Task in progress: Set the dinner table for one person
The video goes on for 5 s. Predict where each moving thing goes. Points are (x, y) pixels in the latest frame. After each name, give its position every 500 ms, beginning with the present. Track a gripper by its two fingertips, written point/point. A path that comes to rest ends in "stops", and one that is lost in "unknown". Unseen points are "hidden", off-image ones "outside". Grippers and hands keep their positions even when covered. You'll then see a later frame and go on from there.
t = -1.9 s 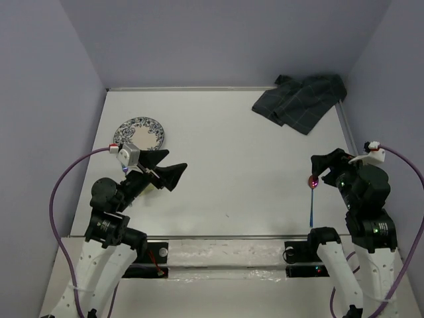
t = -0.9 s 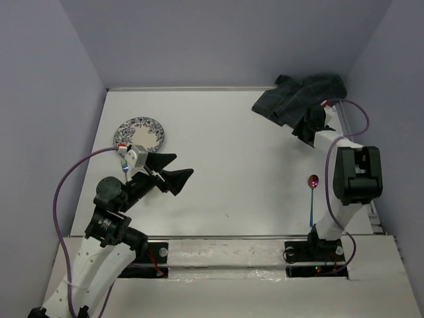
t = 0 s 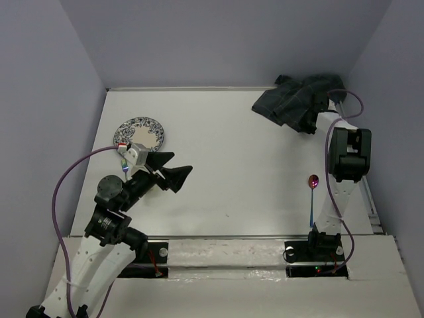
dark checked cloth placemat: (299, 103) (299, 117) (299, 120) (299, 122) (299, 124) (299, 124) (299, 124) (290, 120) (248, 82) (239, 124) (234, 109)
robot's left gripper: (175, 153)/(192, 165) (176, 153)/(193, 160) (208, 154)/(226, 155) (241, 123)/(258, 120) (238, 120)/(251, 115) (247, 119)/(253, 116) (248, 119)/(248, 119) (242, 105)/(242, 105) (180, 24)/(180, 24) (178, 71)/(178, 71) (176, 63)/(176, 63)
robot's right gripper: (302, 129)/(304, 130) (312, 153)/(312, 153) (328, 157)/(328, 157) (329, 155)/(329, 155) (328, 154)/(328, 154) (328, 154)/(328, 154) (327, 154)/(327, 154) (331, 141)/(331, 141) (353, 84)/(353, 84) (314, 89)/(314, 89) (315, 64)/(315, 64)

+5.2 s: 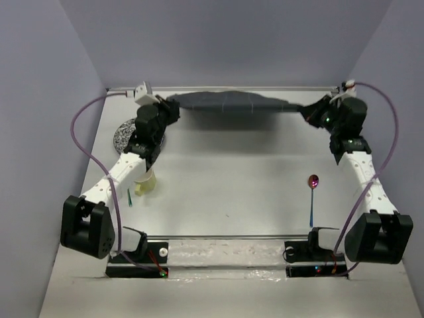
dark checked cloth placemat: (232, 103) (230, 136) (229, 144) (229, 149) (231, 154) stops
robot's left gripper: (176, 101)/(176, 101) (181, 157)/(181, 157) (181, 169)/(181, 169) (180, 170)/(180, 170) (174, 172)/(182, 167) (180, 152)/(187, 150) (153, 124)/(168, 123) (133, 139)/(156, 137) (100, 153)/(124, 145) (92, 156)/(115, 147) (93, 156)/(116, 146)
robot's right gripper: (301, 109)/(301, 109) (287, 161)/(287, 161) (289, 170)/(289, 170) (289, 175)/(289, 175) (287, 177)/(292, 182) (287, 175)/(287, 175) (285, 182)/(286, 182) (282, 171)/(287, 174) (200, 151)/(208, 150) (149, 159)/(158, 155) (150, 167)/(155, 164)

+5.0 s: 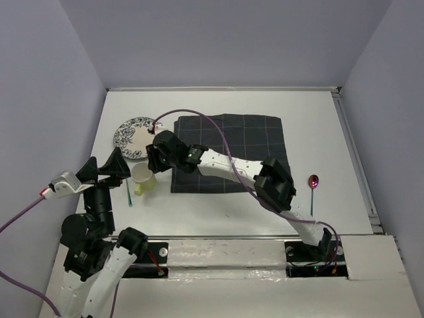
yellow-green mug: (143, 178) (145, 179) (189, 155) (252, 117) (267, 114) (268, 116) stops
robot's left gripper: (93, 156)/(116, 146) (94, 156)/(117, 147) (95, 155)/(118, 147) (99, 152)/(123, 144) (103, 150)/(127, 142) (104, 150)/(128, 142) (105, 150)/(129, 142) (114, 147)/(138, 139) (135, 145)/(155, 134) (125, 167)/(133, 149) (131, 167)/(137, 150)
robot's right gripper: (150, 167)/(155, 164) (150, 171)/(150, 171) (215, 118)/(215, 118) (275, 102)/(275, 102) (279, 110)/(279, 110) (281, 112)/(281, 112) (282, 114)/(282, 114) (277, 104)/(289, 108) (253, 116)/(265, 118) (238, 149)/(248, 148) (234, 156)/(244, 155)

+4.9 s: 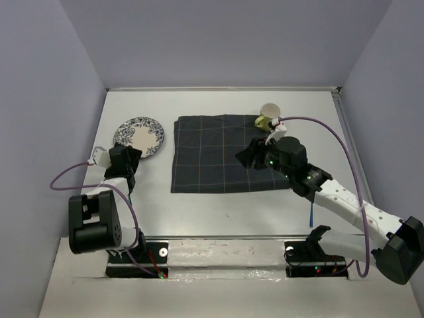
floral patterned plate: (139, 138) (142, 134) (145, 131) (148, 127) (150, 115) (184, 131) (211, 150) (234, 160) (232, 164) (227, 156) (225, 154)
robot's left gripper: (129, 168)/(136, 150) (134, 160)/(138, 148) (137, 150)/(137, 150) (139, 148)/(139, 148) (131, 131)/(131, 131) (173, 150)/(173, 150) (187, 159)/(187, 159) (185, 151)/(198, 147) (155, 139)/(176, 141) (153, 141)/(174, 143) (152, 141)/(174, 143)
robot's right gripper: (235, 155)/(245, 153) (232, 159)/(242, 157) (231, 156)/(241, 154) (227, 153)/(239, 151) (216, 155)/(230, 153) (214, 147)/(230, 146) (234, 151)/(237, 152) (254, 163)/(254, 163) (252, 167)/(252, 167) (245, 156)/(245, 156) (244, 158)/(244, 158)

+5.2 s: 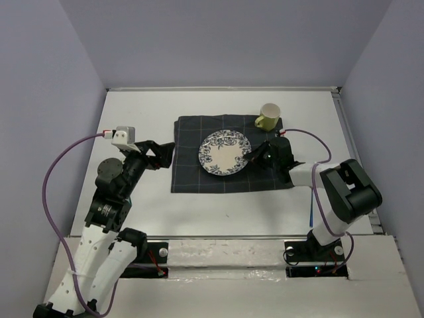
iridescent spoon: (313, 198) (313, 198) (313, 198) (313, 198) (313, 198) (312, 198) (308, 193) (295, 176) (278, 161) (266, 157) (262, 154)
robot's left gripper: (152, 141)/(173, 142) (152, 141)/(174, 143) (150, 140)/(172, 142) (156, 142)/(176, 147) (162, 150)/(181, 163) (162, 151)/(181, 165) (162, 151)/(182, 164) (164, 149)/(184, 161) (163, 147)/(184, 157) (163, 145)/(183, 153) (163, 145)/(184, 152)
robot's right gripper: (243, 156)/(243, 156) (240, 153)/(244, 157) (243, 152)/(254, 160) (287, 154)/(297, 160) (308, 185)/(316, 191) (311, 195)/(317, 198) (310, 191)/(310, 191) (312, 168)/(312, 168) (275, 149)/(275, 149) (266, 153)/(266, 153) (263, 152)/(263, 152)

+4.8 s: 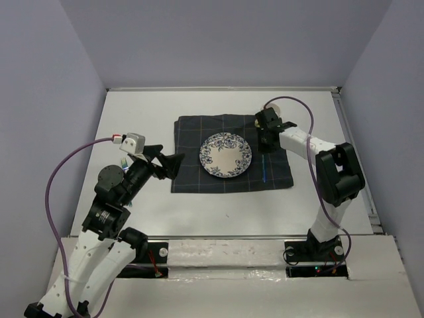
iridescent fork: (127, 181) (127, 181) (127, 181) hidden (127, 181) (127, 181) (127, 180) (129, 171) (179, 150) (189, 157) (193, 155)
robot's left gripper: (163, 145)/(184, 153) (163, 145)/(184, 152) (163, 145)/(184, 152) (151, 150)/(174, 149) (121, 162)/(142, 151) (116, 177)/(132, 169) (126, 173)/(126, 173) (124, 160)/(124, 160) (184, 139)/(184, 139) (191, 147)/(191, 147) (193, 145)/(193, 145)
robot's right gripper: (264, 151)/(264, 151) (261, 147)/(261, 147) (262, 150)/(262, 150) (258, 145)/(268, 145) (252, 155)/(260, 155) (252, 155)/(260, 154) (251, 154)/(259, 154) (253, 154)/(261, 154) (265, 151)/(273, 152) stops

